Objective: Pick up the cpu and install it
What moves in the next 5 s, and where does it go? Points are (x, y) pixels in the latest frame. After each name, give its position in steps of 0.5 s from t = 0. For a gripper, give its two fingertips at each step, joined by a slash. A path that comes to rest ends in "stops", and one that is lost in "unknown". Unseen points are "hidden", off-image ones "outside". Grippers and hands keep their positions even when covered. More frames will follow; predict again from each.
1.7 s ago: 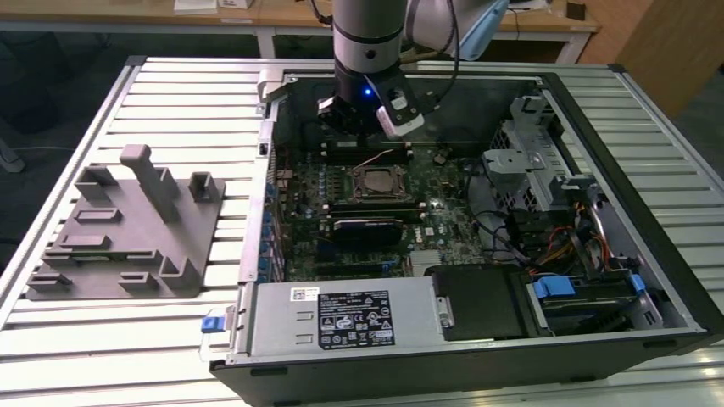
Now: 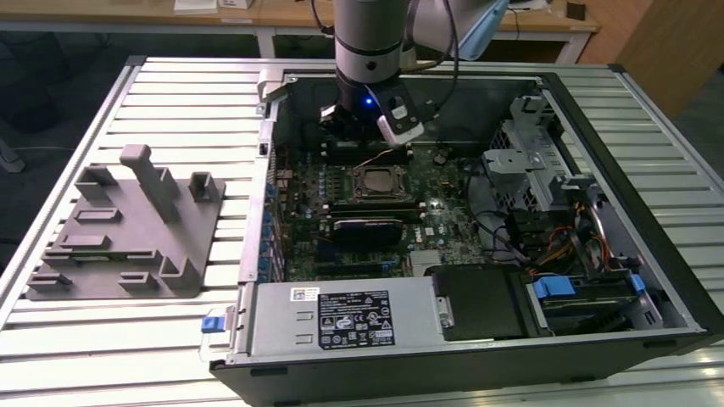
gripper: (363, 151)/(362, 151) (363, 153)/(363, 153) (364, 155)/(363, 155) (364, 157)/(364, 157) (366, 158)/(365, 158) (367, 159)/(367, 159) (368, 160)/(368, 160) (369, 160)/(368, 160) (372, 159)/(372, 159) stops

